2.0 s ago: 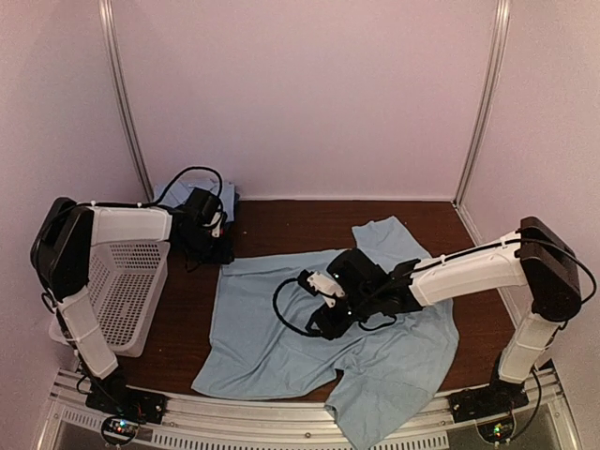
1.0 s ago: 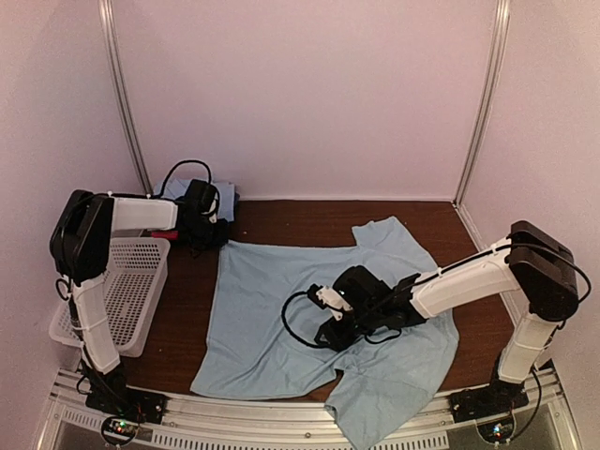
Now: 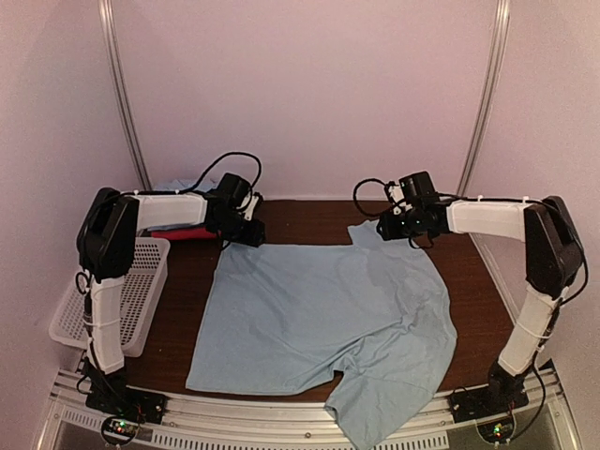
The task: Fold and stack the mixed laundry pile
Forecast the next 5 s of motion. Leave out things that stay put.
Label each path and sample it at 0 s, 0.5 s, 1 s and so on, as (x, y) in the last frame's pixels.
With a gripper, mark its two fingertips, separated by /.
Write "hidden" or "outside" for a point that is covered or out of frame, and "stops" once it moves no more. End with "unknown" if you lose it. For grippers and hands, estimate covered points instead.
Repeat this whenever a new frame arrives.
light blue T-shirt: (331, 319) (331, 319) (334, 303) (335, 301) (335, 300) (335, 300) (335, 300) (336, 302) (336, 302) (336, 301) (342, 285)
robot's left gripper: (249, 237)/(264, 241) (246, 249)/(260, 253) (257, 229)/(271, 232) (249, 209)/(265, 212) (223, 270)/(241, 275) (222, 289)/(240, 292) (213, 303)/(232, 306) (202, 303)/(223, 307) (242, 237)/(264, 243) (245, 238)/(263, 243) (254, 232)/(269, 235)
robot's right gripper: (378, 229)/(392, 227) (387, 243)/(397, 241) (398, 226)/(406, 224) (398, 223)/(413, 221) (395, 304)/(409, 300) (403, 351)/(412, 347) (416, 360)/(425, 355) (428, 361)/(440, 354) (411, 251)/(428, 249) (407, 248)/(418, 246) (410, 233)/(419, 231)

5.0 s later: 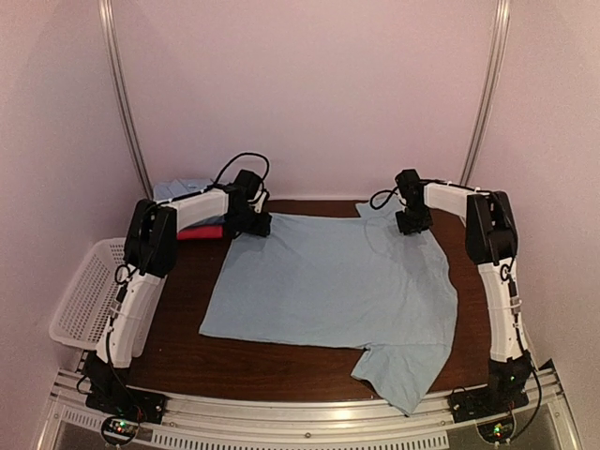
light blue T-shirt: (342, 286) (344, 279) (344, 278) (344, 278) (344, 278) (343, 278) (343, 277) (344, 277) (345, 276) (345, 275) (342, 267)
robot's left gripper: (254, 231)/(270, 234) (255, 212)/(273, 215) (240, 239)/(261, 243) (233, 256)/(255, 259) (232, 255)/(255, 257) (230, 259)/(254, 261) (215, 281)/(237, 283) (194, 317)/(212, 316) (204, 326)/(214, 324) (209, 325)/(210, 325) (211, 295)/(211, 295)
robot's right gripper: (410, 232)/(418, 229) (404, 224)/(420, 220) (404, 288)/(422, 288) (410, 355)/(424, 358) (418, 375)/(431, 380) (420, 373)/(430, 377) (421, 367)/(421, 367) (425, 357)/(425, 357) (429, 355)/(429, 355) (430, 340)/(430, 340) (442, 301)/(442, 301)

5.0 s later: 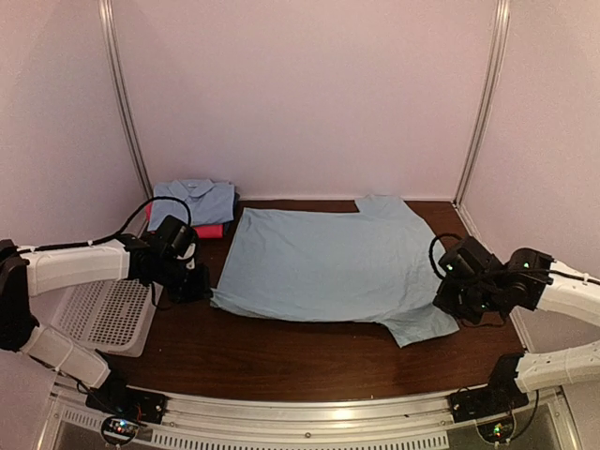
light blue T-shirt: (342, 267) (341, 261) (340, 256) stops
robot's left gripper: (211, 295)/(211, 295) (220, 269)/(220, 269) (222, 253)/(222, 253) (229, 238)/(229, 238) (229, 244)/(230, 244) (205, 244)/(226, 246) (203, 278)/(219, 277) (211, 279)/(225, 278) (213, 278)/(225, 277) (220, 272)/(227, 272) (221, 272)/(221, 272)
robot's right gripper: (442, 301)/(442, 301) (442, 262)/(442, 262) (423, 255)/(423, 255) (419, 247)/(419, 247) (417, 252)/(417, 252) (422, 245)/(439, 251) (435, 287)/(449, 293) (437, 292)/(451, 297) (439, 296)/(450, 299) (441, 293)/(448, 295) (449, 294)/(449, 294)

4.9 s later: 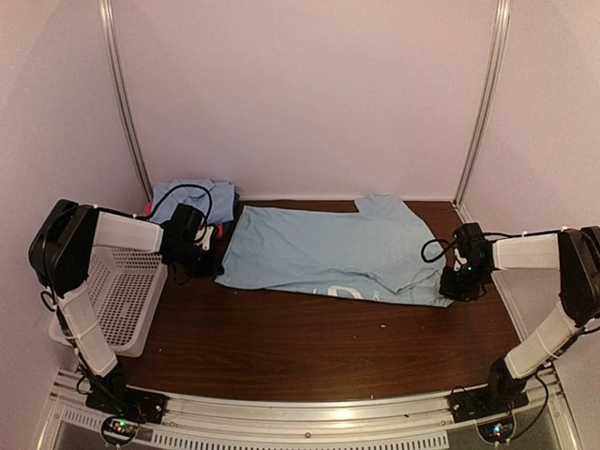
light blue T-shirt: (339, 253) (340, 262) (340, 268) (340, 268) (340, 273) (338, 285) (337, 297) stops
robot's left gripper: (223, 271)/(223, 271) (211, 275)/(211, 275) (205, 268)/(216, 267) (219, 266)/(229, 265) (222, 265)/(232, 265) (223, 293)/(231, 293) (206, 317)/(220, 319) (227, 229)/(243, 231) (223, 242)/(236, 244) (214, 240)/(228, 242) (218, 247)/(229, 249)
robot's right gripper: (447, 295)/(447, 295) (455, 303)/(455, 303) (446, 287)/(460, 294) (435, 286)/(443, 290) (430, 287)/(439, 291) (432, 291)/(441, 294) (430, 315)/(443, 321) (417, 230)/(430, 233) (407, 227)/(418, 228) (400, 228)/(407, 229) (403, 230)/(403, 230)

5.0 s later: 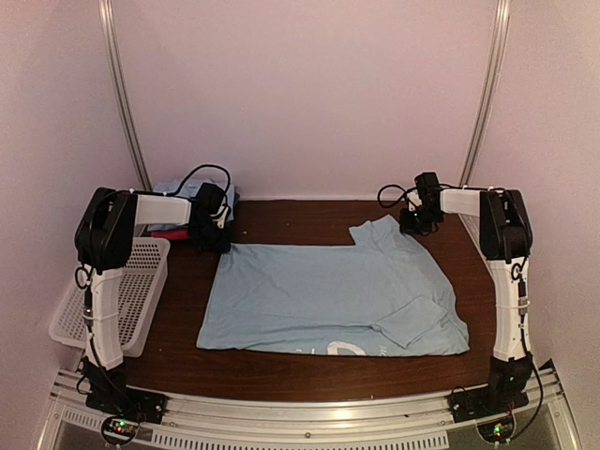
light blue T-shirt: (337, 297) (337, 297) (337, 297) (336, 295) (334, 303) (332, 309) (331, 311) stops
robot's left gripper: (219, 247)/(230, 249) (225, 240)/(235, 241) (233, 241)/(233, 241) (232, 230)/(232, 230) (217, 244)/(217, 244) (218, 264)/(218, 264) (210, 263)/(210, 263) (213, 279)/(213, 279) (209, 279)/(212, 281) (215, 238)/(226, 244) (226, 232)/(236, 239)
robot's right gripper: (403, 230)/(403, 230) (403, 230)/(403, 230) (403, 230)/(403, 230) (410, 211)/(410, 211) (423, 224)/(423, 224) (431, 262)/(431, 262) (436, 268)/(436, 268) (430, 285)/(430, 285) (422, 299)/(422, 299) (413, 281)/(427, 284) (389, 268)/(404, 268)

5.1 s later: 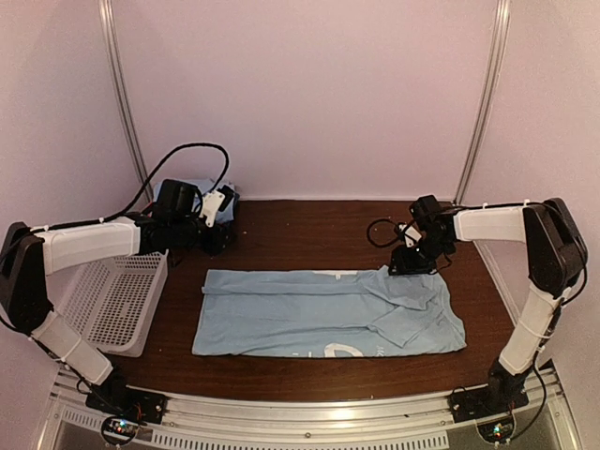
light blue T-shirt: (329, 313) (329, 313) (329, 313) (329, 313) (329, 313) (329, 313) (329, 313) (329, 313) (330, 317) (337, 320) (343, 317)
robot's left gripper: (226, 232)/(237, 238) (225, 232)/(236, 238) (224, 231)/(235, 237) (225, 231)/(235, 237) (226, 232)/(236, 238) (226, 232)/(237, 238) (232, 239)/(242, 245) (236, 271)/(243, 274) (235, 294)/(241, 297) (228, 303)/(234, 306) (248, 271)/(255, 275)
robot's right gripper: (390, 273)/(406, 272) (396, 280)/(397, 280) (380, 301)/(380, 301) (371, 303)/(381, 300) (386, 287)/(397, 288) (402, 324)/(410, 325) (374, 278)/(383, 279) (343, 275)/(351, 276) (342, 290)/(351, 289) (363, 281)/(372, 279) (365, 289)/(374, 287)

